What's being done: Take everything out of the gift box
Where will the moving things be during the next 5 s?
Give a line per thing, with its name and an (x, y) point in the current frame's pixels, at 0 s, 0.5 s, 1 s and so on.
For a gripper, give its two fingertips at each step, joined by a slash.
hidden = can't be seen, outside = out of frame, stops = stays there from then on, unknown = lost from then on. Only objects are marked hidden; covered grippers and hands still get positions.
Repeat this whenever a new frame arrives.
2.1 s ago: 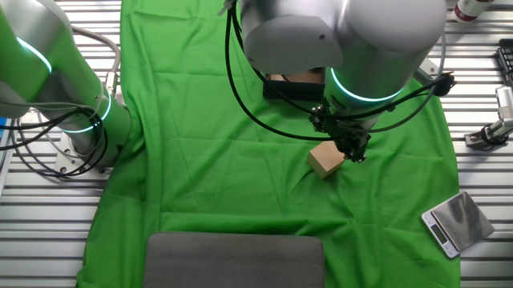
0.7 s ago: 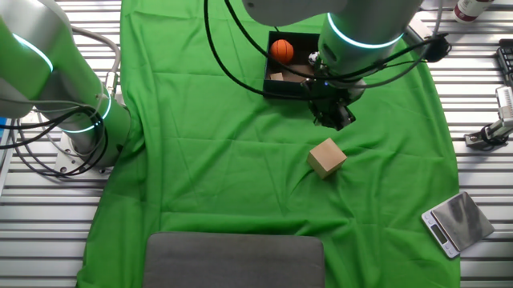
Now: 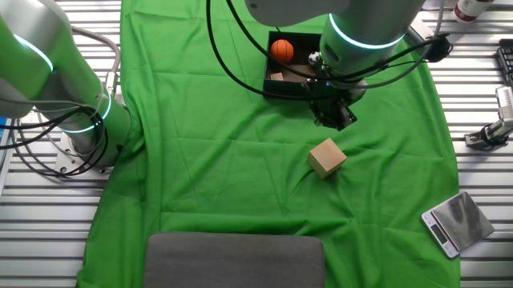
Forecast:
gripper: (319, 122)/(319, 122) (319, 122)/(319, 122) (320, 122)/(320, 122) (314, 98)/(314, 98) (304, 65)/(304, 65) (303, 54)/(303, 54) (302, 54)/(302, 54) (302, 53)/(302, 53) (304, 38)/(306, 40) (290, 34)/(301, 45) (281, 33)/(302, 54)

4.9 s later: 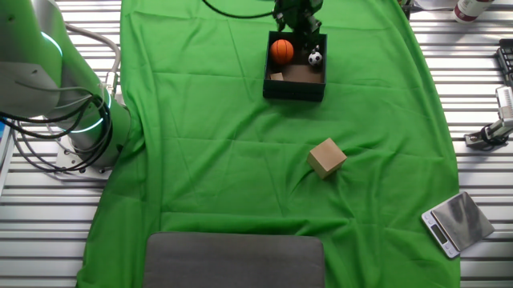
orange mini basketball: (281, 52) (281, 52) (281, 52) (281, 52) (281, 52) (281, 52) (281, 52) (282, 51) (284, 49) (292, 48) (302, 50)
black and white mini soccer ball: (315, 58) (315, 58) (315, 58) (315, 58) (315, 58) (315, 58) (307, 57) (302, 54) (299, 52) (300, 51) hidden
gripper: (282, 33)/(302, 53) (282, 37)/(297, 52) (278, 38)/(294, 53) (279, 38)/(294, 53) (278, 38)/(293, 53) (274, 38)/(288, 53) (274, 44)/(288, 59) (275, 43)/(287, 58) (278, 40)/(288, 53) (290, 38)/(301, 52) (300, 40)/(312, 54)

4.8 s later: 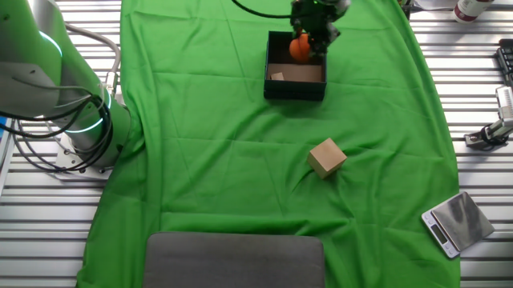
orange mini basketball: (301, 49) (303, 51) (304, 53) (306, 55) (315, 68) (330, 93) (339, 108) (338, 109) (339, 109) (346, 118) (355, 127)
gripper: (299, 39)/(310, 53) (299, 43)/(312, 57) (300, 43)/(312, 57) (301, 44)/(312, 58) (313, 62)/(327, 76) (329, 89)/(344, 103) (334, 100)/(349, 113) (333, 101)/(348, 114) (334, 100)/(347, 114) (341, 109)/(354, 123) (351, 119)/(365, 132)

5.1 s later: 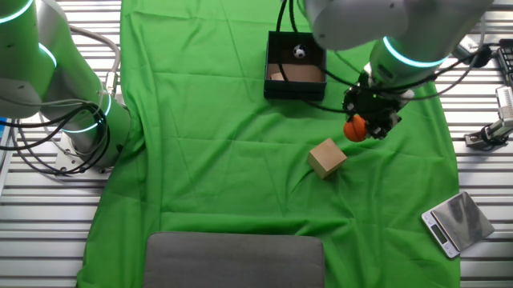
orange mini basketball: (357, 129) (356, 132) (356, 135) (355, 137) stops
gripper: (352, 121)/(366, 134) (352, 127)/(366, 140) (351, 127)/(365, 140) (350, 129)/(364, 142) (350, 129)/(364, 142) (350, 130)/(364, 142) (347, 125)/(369, 142) (348, 117)/(372, 135) (343, 96)/(356, 109) (345, 95)/(345, 96) (343, 96)/(343, 96)

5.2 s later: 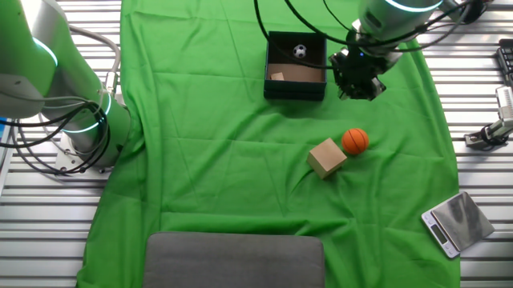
gripper: (343, 96)/(343, 96) (342, 95)/(342, 95) (334, 74)/(334, 74) (321, 63)/(321, 63) (318, 65)/(318, 65) (318, 66)/(318, 66) (318, 65)/(318, 65) (307, 53)/(307, 53) (300, 56)/(300, 56) (296, 66)/(296, 66) (291, 67)/(291, 67)

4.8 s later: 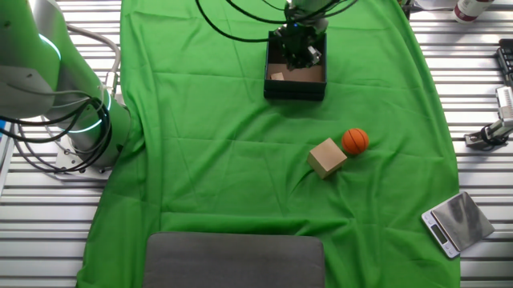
gripper: (292, 68)/(292, 68) (291, 68)/(291, 68) (284, 63)/(300, 75) (281, 57)/(303, 78) (283, 60)/(300, 77) stops

